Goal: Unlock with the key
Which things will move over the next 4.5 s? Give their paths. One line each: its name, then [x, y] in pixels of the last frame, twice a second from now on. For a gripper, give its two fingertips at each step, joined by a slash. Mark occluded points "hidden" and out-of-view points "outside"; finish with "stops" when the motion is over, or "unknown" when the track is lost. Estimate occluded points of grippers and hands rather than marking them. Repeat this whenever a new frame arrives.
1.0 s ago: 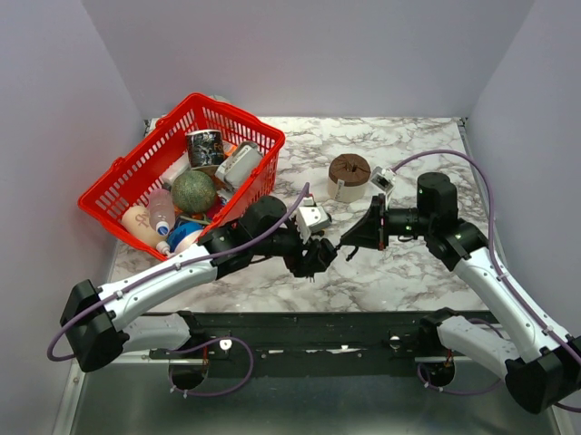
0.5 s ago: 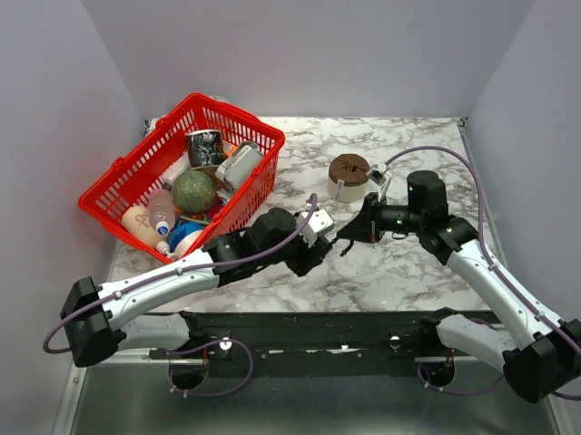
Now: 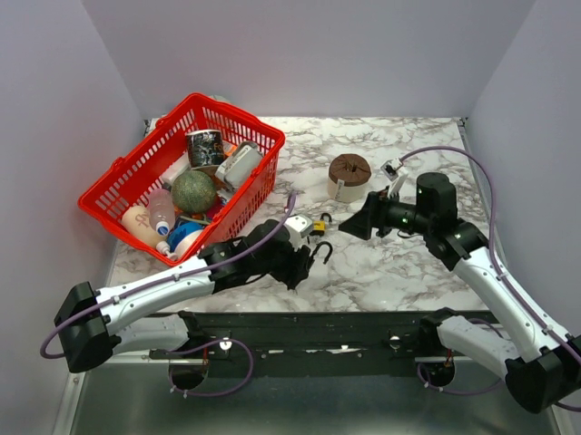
black padlock: [311, 259] [296, 264] [284, 251] [286, 237] [290, 219] stops
black-headed keys on a ring: [293, 286] [286, 292] [283, 280] [287, 260] [290, 241] stops
robot's left gripper: [294, 263]/[308, 274] [281, 276]/[298, 280] [271, 267]/[288, 267] [274, 246]/[292, 245] [278, 229]/[295, 229] [271, 229]/[294, 230] [268, 225]/[295, 228] [296, 208]/[323, 221] [253, 163]/[284, 168] [206, 166]/[240, 167]
robot's right gripper: [340, 226]/[353, 220] [344, 232]/[358, 225] [348, 232]/[361, 225] [359, 233]/[375, 222] [364, 235]/[381, 224] [364, 235]/[382, 224] [362, 234]/[381, 224] [362, 229]/[383, 223] [376, 211]/[398, 210] [385, 202]/[409, 199]

